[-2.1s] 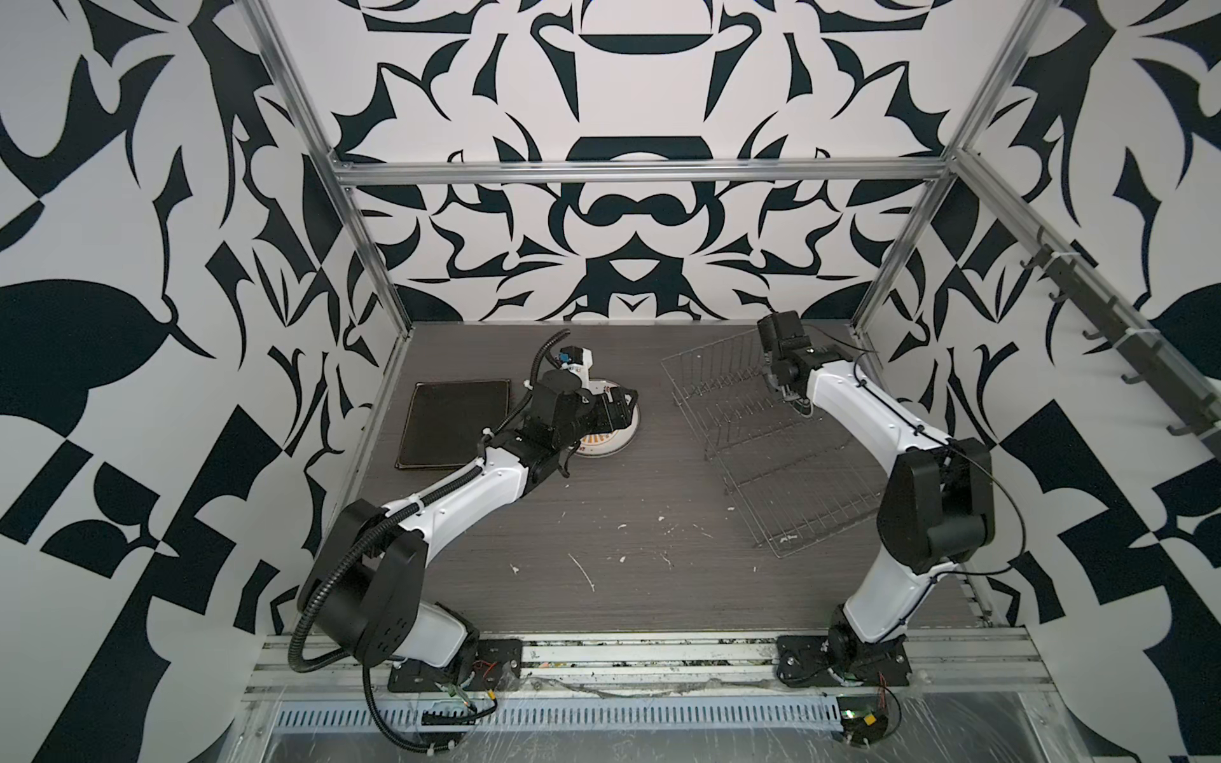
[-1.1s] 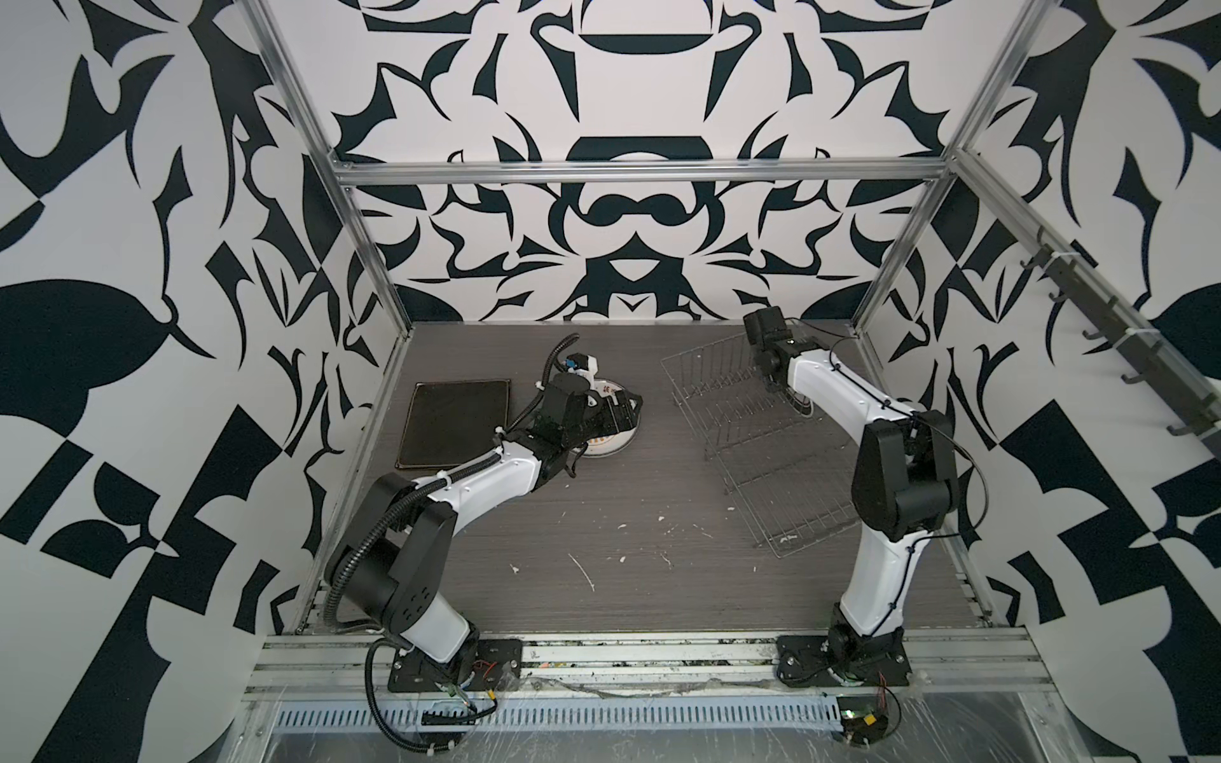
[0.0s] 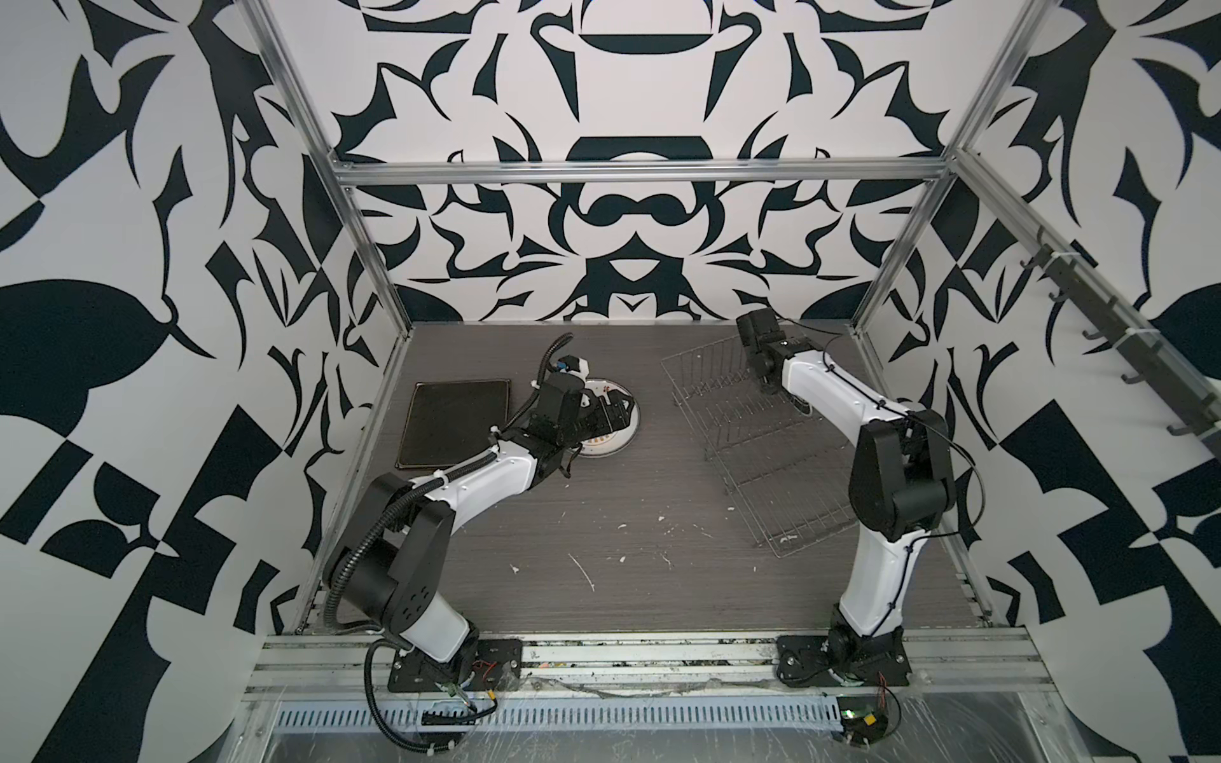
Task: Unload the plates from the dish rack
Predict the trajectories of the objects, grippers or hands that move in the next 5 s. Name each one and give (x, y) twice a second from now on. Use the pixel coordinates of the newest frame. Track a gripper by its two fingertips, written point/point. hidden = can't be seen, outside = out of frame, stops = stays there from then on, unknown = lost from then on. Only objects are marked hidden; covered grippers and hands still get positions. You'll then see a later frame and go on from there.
white plate with green and red rim: (790, 381) (788, 376) (786, 367) (784, 356) (782, 341) (787, 334) (772, 348) (733, 376) (704, 396) (688, 401) (681, 405)
robot's left gripper: (598, 412)/(633, 401) (588, 411)/(623, 399) (586, 408)/(621, 397) (585, 406)/(620, 395) (583, 412)/(618, 400) (581, 413)/(616, 401) (581, 424)/(614, 409) (586, 425)/(617, 409) (612, 421)/(637, 403) (621, 420)/(643, 402) (626, 417)/(644, 401)
robot's right gripper: (793, 367)/(795, 365) (792, 364)/(795, 363) (793, 358)/(796, 356) (796, 350)/(798, 348) (809, 335)/(811, 333) (821, 329)/(825, 328) (804, 352)/(808, 352) (763, 387)/(766, 388) (737, 408)/(739, 408) (720, 413)/(722, 414) (711, 417)/(712, 418)

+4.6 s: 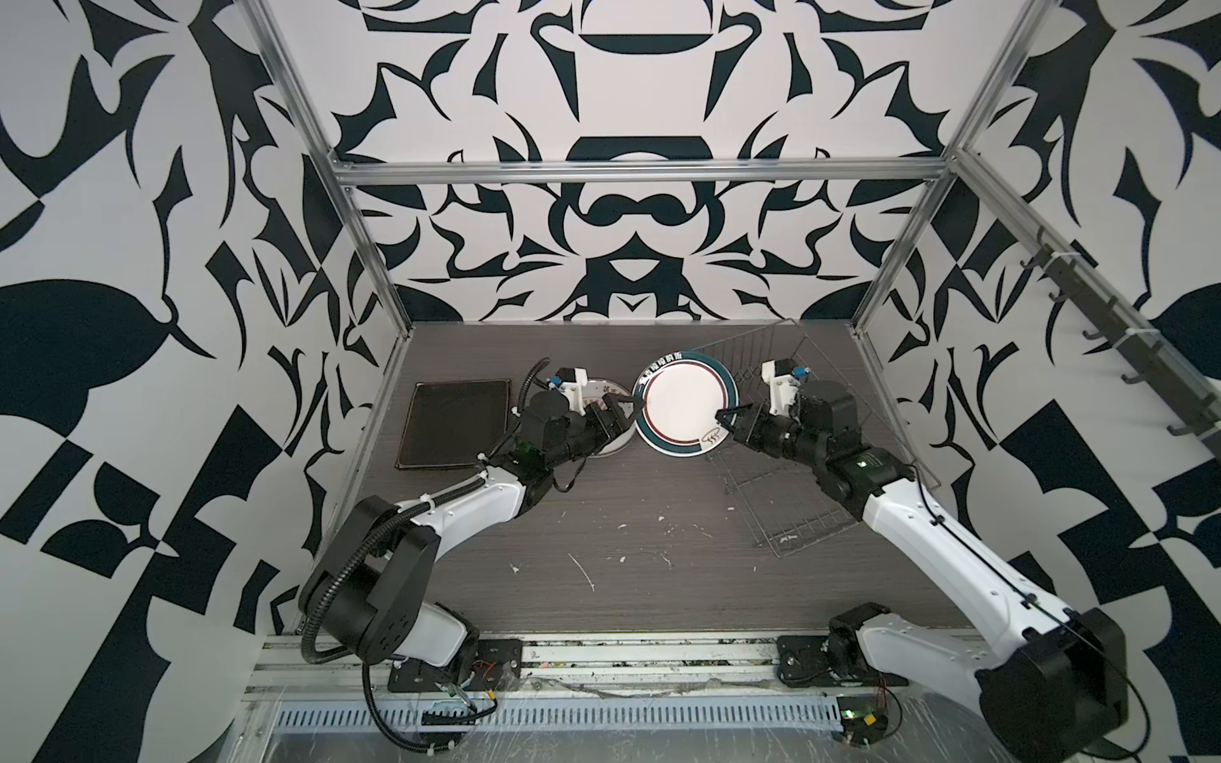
white plate with green and red rim: (685, 402) (680, 406) (677, 408) (677, 408) (677, 409) (671, 412) (654, 413) (626, 407) (613, 412) (605, 415) (598, 408)
robot's left gripper: (622, 420)/(643, 402) (627, 415)/(645, 400) (633, 412)/(644, 401) (637, 407)/(643, 401) (639, 406)/(641, 403) (634, 407)/(635, 406) (620, 410)/(621, 408) (591, 405)/(592, 403) (579, 409)/(581, 407) (573, 415)/(575, 413) (567, 403)/(569, 401)

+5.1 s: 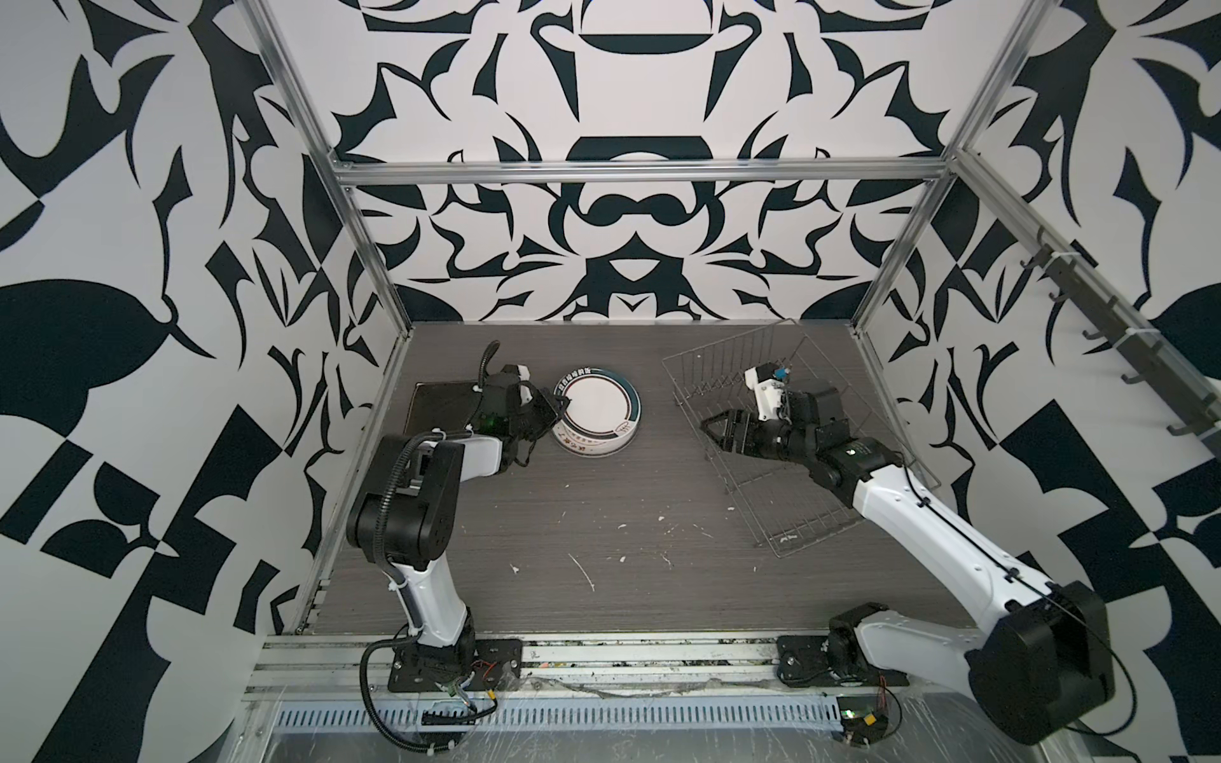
robot's left gripper: (567, 402)/(569, 400) (568, 406)/(570, 404) (567, 408)/(569, 406) (564, 410)/(572, 403) (556, 418)/(573, 403) (546, 418)/(569, 401) (542, 411)/(568, 392) (522, 405)/(558, 386) (494, 408)/(538, 401) (461, 423)/(514, 420) (463, 447)/(515, 449)
robot's right gripper: (701, 425)/(726, 430) (702, 425)/(728, 429) (703, 424)/(729, 429) (703, 424)/(730, 428) (706, 421)/(733, 426) (707, 421)/(734, 425) (707, 418)/(736, 423) (715, 413)/(751, 415) (748, 436)/(796, 435) (758, 429)/(809, 428) (764, 429)/(817, 430)

